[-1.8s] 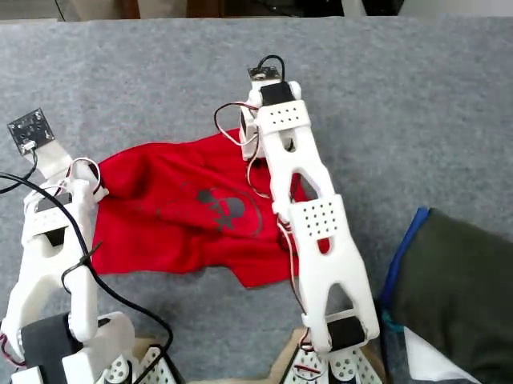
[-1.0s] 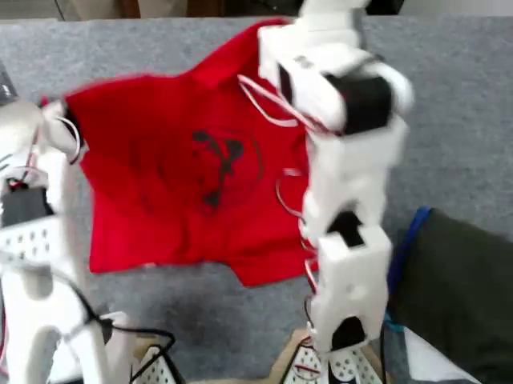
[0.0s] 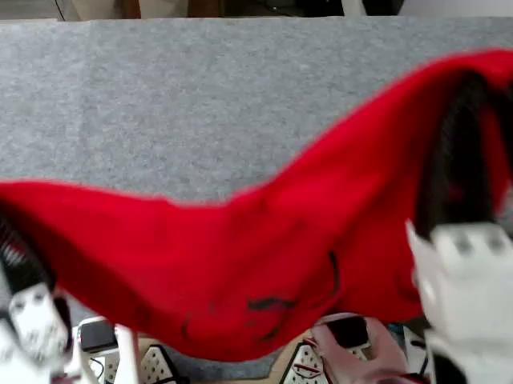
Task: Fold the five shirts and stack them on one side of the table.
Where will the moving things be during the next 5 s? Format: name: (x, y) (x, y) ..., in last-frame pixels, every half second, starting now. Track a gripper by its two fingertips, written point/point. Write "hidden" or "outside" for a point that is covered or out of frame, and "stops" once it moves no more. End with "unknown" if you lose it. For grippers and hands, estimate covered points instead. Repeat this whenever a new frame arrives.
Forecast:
red shirt: (281, 230) (261, 207) (240, 183) (223, 161) (216, 150) (223, 163) (235, 184) (237, 192) (238, 199) (238, 204) (237, 206)
left gripper: (0, 210)/(0, 205) (28, 169)/(31, 165) (56, 129)/(62, 125) (78, 94)/(86, 90) (81, 87)/(88, 84) (99, 123)/(106, 120) (115, 172)/(122, 170) (118, 193)/(125, 191) (122, 213)/(128, 212) (125, 231)/(131, 230) (129, 244)/(136, 243)
right gripper: (475, 76)/(505, 83) (410, 54)/(433, 58) (345, 31)/(361, 32) (292, 13)/(302, 10) (289, 13)/(298, 11) (298, 39)/(307, 36) (314, 88)/(321, 85) (326, 139)/(333, 136) (339, 189)/(345, 186) (347, 228)/(353, 224) (349, 247)/(355, 244)

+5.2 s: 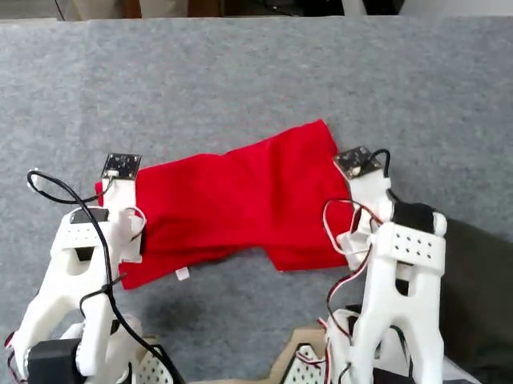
left gripper: (131, 248)/(138, 248) (131, 248)/(140, 248) (122, 254)/(143, 257) (122, 250)/(144, 253) (124, 264)/(146, 272) (126, 273)/(149, 281) (117, 246)/(138, 245) (108, 218)/(128, 210) (103, 214)/(123, 204) (97, 211)/(115, 199) (89, 189)/(107, 178)
right gripper: (350, 254)/(356, 251) (345, 259)/(358, 252) (345, 259)/(358, 252) (346, 259)/(359, 252) (346, 258)/(360, 250) (343, 249)/(357, 242) (326, 204)/(342, 198) (310, 160)/(328, 154) (302, 146)/(319, 141) (298, 141)/(315, 136) (305, 136)/(321, 130)

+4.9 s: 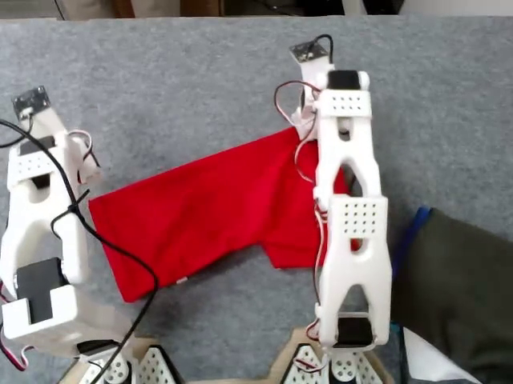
left gripper: (80, 189)/(98, 177) (123, 190)/(146, 183) (119, 212)/(140, 204) (113, 221)/(133, 213) (98, 203)/(118, 195) (83, 224)/(100, 209) (75, 228)/(89, 213) (71, 223)/(85, 209) stops
right gripper: (301, 138)/(318, 132) (317, 130)/(334, 122) (313, 182)/(330, 173) (320, 204)/(337, 194) (335, 194)/(351, 180) (343, 236)/(350, 216) (341, 268)/(342, 248) (331, 270)/(331, 250) (320, 267)/(320, 250) (314, 261)/(314, 253) (314, 252)/(314, 245)

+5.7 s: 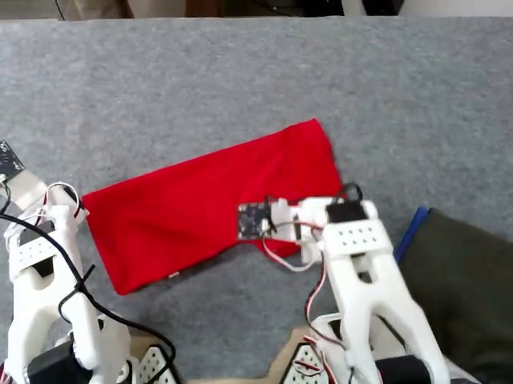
left gripper: (71, 223)/(85, 209) (73, 223)/(87, 209) (75, 223)/(88, 209) (75, 223)/(88, 209) (75, 223)/(88, 209) (75, 223)/(88, 209) (75, 223)/(88, 209) (81, 211)/(95, 197) (89, 196)/(104, 182) (79, 198)/(94, 185) (66, 202)/(80, 188)
right gripper: (314, 239)/(314, 233) (299, 190)/(299, 183) (285, 169)/(283, 162) (280, 168)/(277, 157) (271, 182)/(268, 168) (262, 195)/(259, 179) (253, 196)/(250, 180) (276, 176)/(279, 162) (305, 153)/(317, 141) (306, 151)/(320, 140) (313, 158)/(325, 147)

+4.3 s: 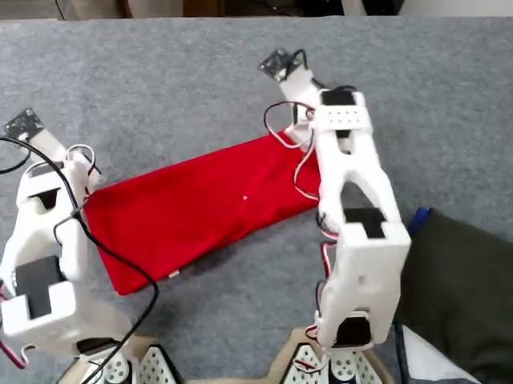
red shirt: (214, 202) (215, 201) (216, 201) (216, 201) (215, 201) (213, 200) (212, 200) (212, 200) (212, 200) (199, 203) (159, 202)
left gripper: (85, 197)/(99, 183) (71, 201)/(86, 187) (71, 196)/(87, 183) (82, 202)/(98, 192) (85, 209)/(101, 201) (80, 210)/(98, 202) (78, 217)/(99, 209) (77, 231)/(107, 222) (82, 240)/(114, 228) (81, 231)/(94, 230) (43, 207)/(52, 204)
right gripper: (303, 149)/(317, 138) (310, 155)/(323, 144) (313, 158)/(325, 147) (313, 158)/(325, 147) (317, 152)/(330, 141) (324, 142)/(339, 131) (340, 134)/(356, 122) (369, 128)/(385, 116) (377, 126)/(393, 114) (380, 127)/(396, 115) (392, 129)/(408, 118)

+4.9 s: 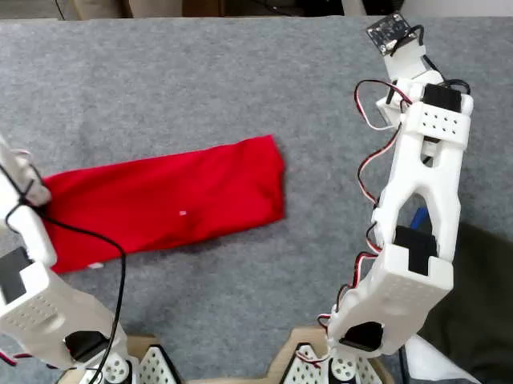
red shirt: (159, 204) (159, 194) (184, 191) (176, 194) (184, 194) (206, 195) stops
left gripper: (34, 215)/(42, 212) (81, 176)/(91, 173) (163, 147)/(172, 147) (138, 156)/(148, 156) (154, 173)/(163, 174) (227, 184)/(236, 187) (254, 175)/(264, 178) (176, 152)/(198, 148) (108, 141)/(138, 134) (82, 157)/(104, 151) (57, 164)/(77, 156)
right gripper: (392, 129)/(408, 118) (392, 129)/(408, 118) (392, 129)/(408, 118) (392, 129)/(408, 118) (392, 129)/(408, 118) (392, 129)/(408, 118) (392, 129)/(408, 118) (378, 136)/(394, 125) (324, 139)/(339, 126) (252, 141)/(266, 128) (236, 156)/(248, 143)

